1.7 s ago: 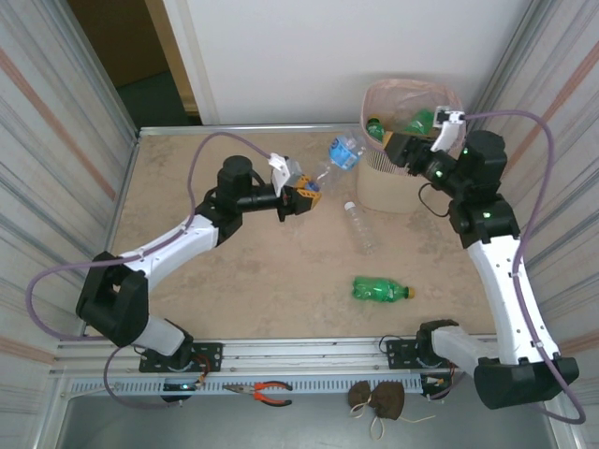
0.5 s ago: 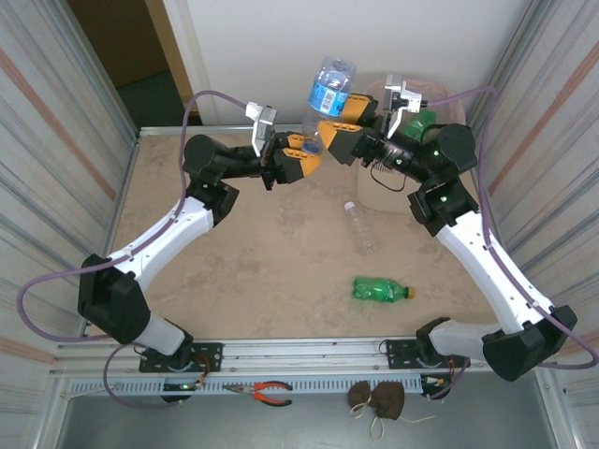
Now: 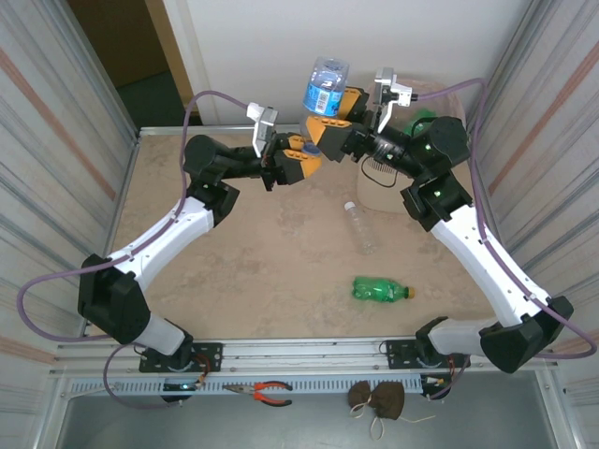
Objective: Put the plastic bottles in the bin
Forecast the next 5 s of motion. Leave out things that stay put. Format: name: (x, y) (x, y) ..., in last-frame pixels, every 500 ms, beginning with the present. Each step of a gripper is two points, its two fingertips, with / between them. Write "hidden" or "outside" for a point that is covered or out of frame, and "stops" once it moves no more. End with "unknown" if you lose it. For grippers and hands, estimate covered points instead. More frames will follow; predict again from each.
clear bottle with blue label: (324, 100) (348, 91) (372, 81) (392, 81) (405, 93) (404, 99) (400, 104) (395, 108) stops
robot's left gripper: (322, 154)/(320, 163) (323, 157)/(322, 166) (308, 150)/(310, 168) (292, 166)/(299, 182) (288, 171)/(297, 187) stops
robot's right gripper: (311, 118)/(323, 94) (313, 109)/(325, 92) (321, 99)/(333, 86) (413, 62)/(425, 69) (413, 82)/(416, 102) (412, 82)/(414, 113) (423, 66)/(429, 92) (418, 78)/(423, 95) (416, 83)/(423, 98) (401, 68)/(408, 83) (402, 79)/(408, 93)

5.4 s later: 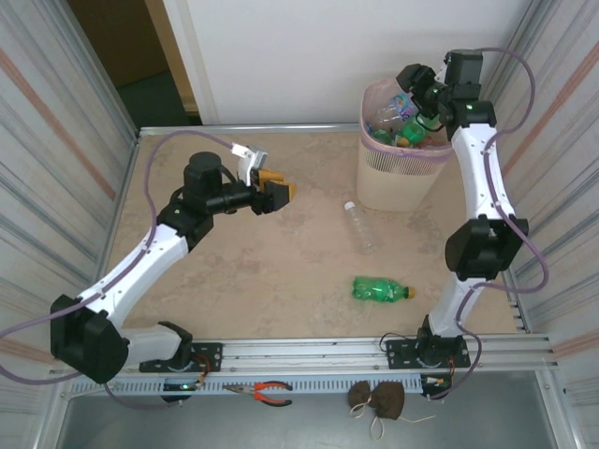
small clear bottle with white cap: (361, 229) (361, 229) (361, 229) (361, 229) (358, 230) (358, 230) (345, 202) (360, 149) (413, 96) (442, 114) (443, 125)
robot's left gripper: (283, 180)/(295, 189) (285, 195)/(298, 195) (282, 204)/(295, 202) (267, 205)/(280, 201) (263, 206)/(277, 202) (261, 208)/(275, 204) (255, 204)/(268, 200) stops
robot's right gripper: (402, 78)/(413, 93) (392, 132)/(410, 139) (359, 205)/(379, 202) (347, 226)/(369, 217) (345, 232)/(365, 221) (344, 232)/(361, 223) (332, 208)/(351, 201) (350, 144)/(370, 142) (406, 85)/(428, 89) (435, 112)/(458, 114) (433, 120)/(460, 122)

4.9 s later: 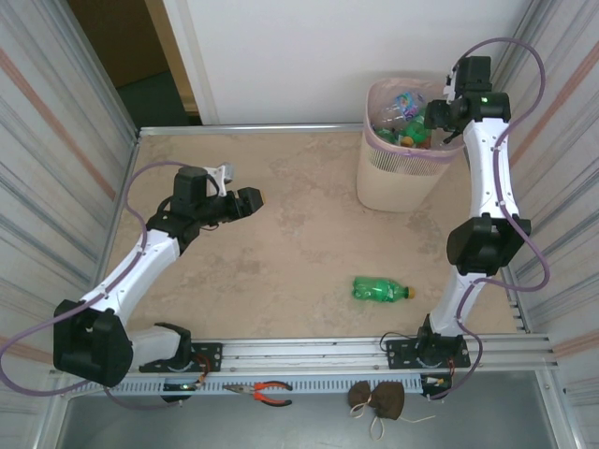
green bottle with orange cap: (381, 289) (381, 289) (381, 289) (381, 289) (381, 289) (381, 289) (381, 289) (381, 289) (381, 290) (373, 269) (385, 187)
robot's left gripper: (251, 203)/(264, 199) (251, 202)/(265, 198) (252, 201)/(265, 197) (252, 202)/(265, 197) (243, 199)/(256, 195) (230, 193)/(243, 193) (226, 198)/(241, 199) (223, 198)/(237, 200) (222, 199)/(236, 200) stops
robot's right gripper: (434, 120)/(460, 121) (435, 112)/(462, 114) (440, 125)/(447, 126) (440, 117)/(453, 119) (411, 156)/(430, 153) (366, 264)/(376, 240) (368, 296)/(370, 263) (361, 301)/(362, 271) (359, 294)/(360, 274) (353, 268)/(359, 250) (360, 185)/(377, 174)

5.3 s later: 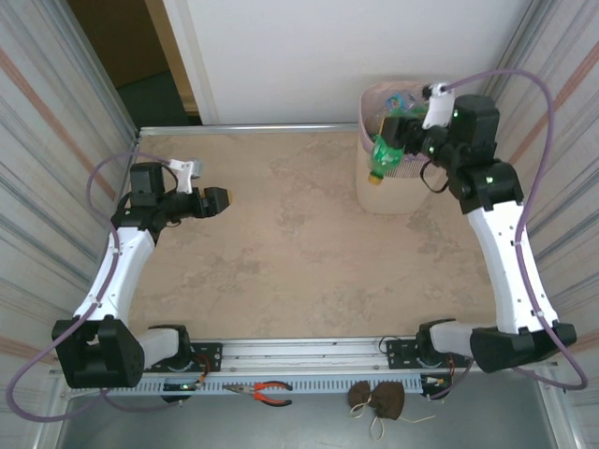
clear bottle with blue label: (391, 113) (392, 112) (393, 111) (393, 111) (394, 107) (396, 101) stops
green bottle with orange cap: (391, 143) (403, 138) (411, 136) (412, 138) (411, 133) (409, 127) stops
robot's left gripper: (217, 196)/(231, 197) (217, 196)/(231, 196) (217, 197)/(231, 197) (217, 197)/(231, 196) (217, 197)/(231, 196) (217, 197)/(231, 196) (214, 202)/(228, 199) (192, 219)/(219, 211) (177, 223)/(209, 221) (190, 214)/(220, 218) (193, 209)/(222, 214)
robot's right gripper: (388, 120)/(409, 119) (420, 88)/(440, 95) (408, 121)/(428, 125) (420, 92)/(443, 95) (413, 131)/(417, 132) (422, 124)/(428, 125) (435, 151)/(443, 152) (402, 211)/(428, 212) (395, 215)/(426, 216) (396, 212)/(426, 213) (397, 207)/(427, 208)

